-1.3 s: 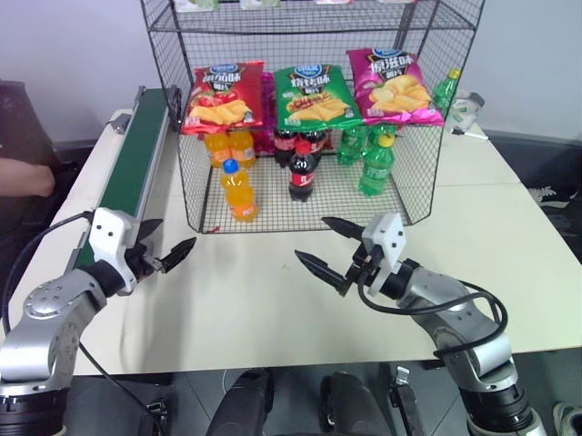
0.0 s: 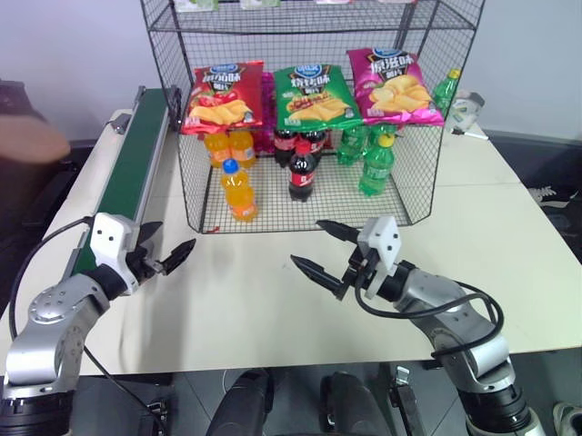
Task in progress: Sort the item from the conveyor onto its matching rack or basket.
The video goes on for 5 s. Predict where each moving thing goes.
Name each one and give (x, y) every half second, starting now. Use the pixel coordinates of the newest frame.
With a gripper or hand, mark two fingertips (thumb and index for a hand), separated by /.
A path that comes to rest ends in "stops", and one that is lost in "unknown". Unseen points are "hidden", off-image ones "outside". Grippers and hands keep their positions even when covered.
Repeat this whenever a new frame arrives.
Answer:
orange soda bottle with blue cap: (239, 192) (232, 190) (168, 149) (80, 69) (122, 86) (125, 99) (117, 116) (108, 135) (98, 157) (86, 182) (73, 209)
left gripper: (164, 222)/(196, 239) (163, 221)/(196, 238) (162, 221)/(196, 238) (154, 219)/(189, 234) (62, 219)/(134, 221) (36, 222)/(115, 219) (30, 223)/(109, 219) (28, 225)/(107, 221) (25, 226)/(104, 220) (23, 225)/(98, 216) (25, 223)/(93, 211)
human hand: outside outside (146, 113)/(165, 103) (42, 30)/(72, 28) (92, 55)/(114, 55) outside outside outside outside outside outside

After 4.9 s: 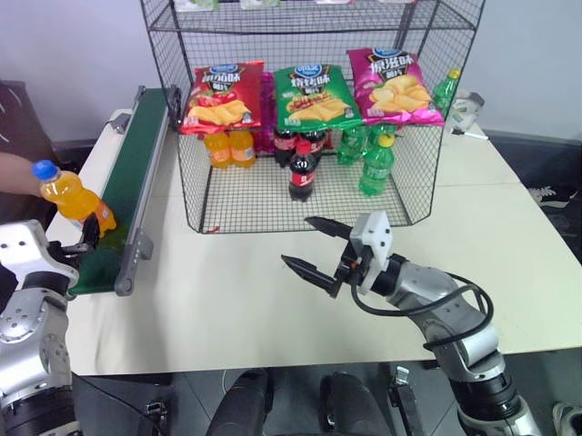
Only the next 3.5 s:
orange soda bottle with blue cap: (76, 202) (67, 225) (115, 213) (205, 192) (236, 189) stops
left gripper: (22, 224)/(94, 213) (34, 217)/(88, 207) (91, 200)/(132, 195) (188, 181)/(223, 180) (222, 179)/(250, 178) (216, 181)/(246, 182) (198, 185)/(230, 193) (169, 186)/(204, 202)

